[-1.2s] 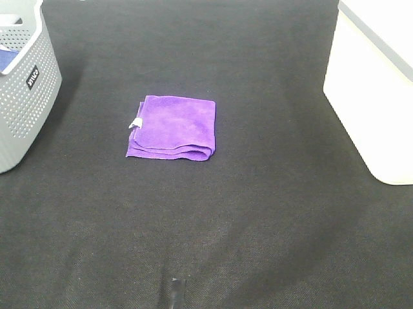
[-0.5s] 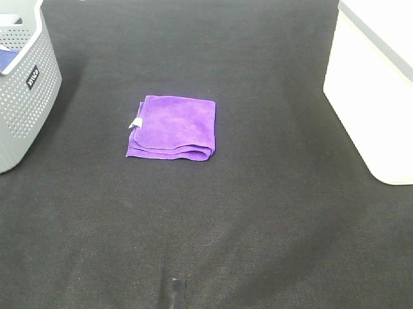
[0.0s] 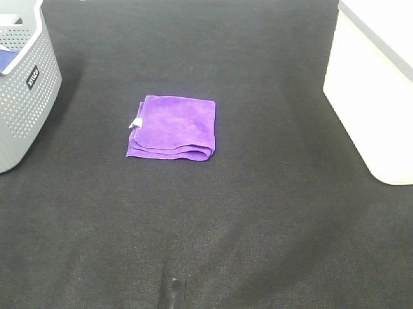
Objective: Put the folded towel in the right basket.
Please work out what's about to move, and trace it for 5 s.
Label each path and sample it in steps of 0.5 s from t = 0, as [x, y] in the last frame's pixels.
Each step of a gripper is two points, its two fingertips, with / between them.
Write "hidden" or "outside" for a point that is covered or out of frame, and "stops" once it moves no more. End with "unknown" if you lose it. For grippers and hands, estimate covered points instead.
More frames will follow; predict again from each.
black robot gripper: outside outside outside outside outside outside outside [225, 56]/[280, 86] [189, 88]/[235, 109] [193, 112]/[235, 130] [184, 116]/[223, 129]

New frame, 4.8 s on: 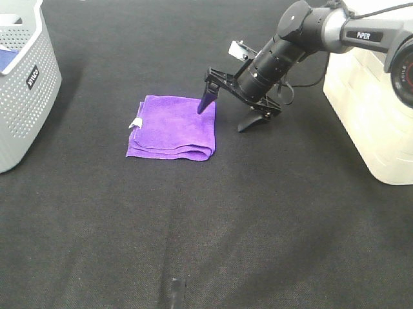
folded purple towel: [173, 127] [166, 129] [191, 90] [226, 48] [355, 4] [401, 31] hidden hidden hidden hidden hidden
black robot gripper: [199, 113]/[239, 131] [163, 121]/[198, 128] [187, 77]/[214, 85] [213, 32]/[234, 42] outside outside outside outside outside outside outside

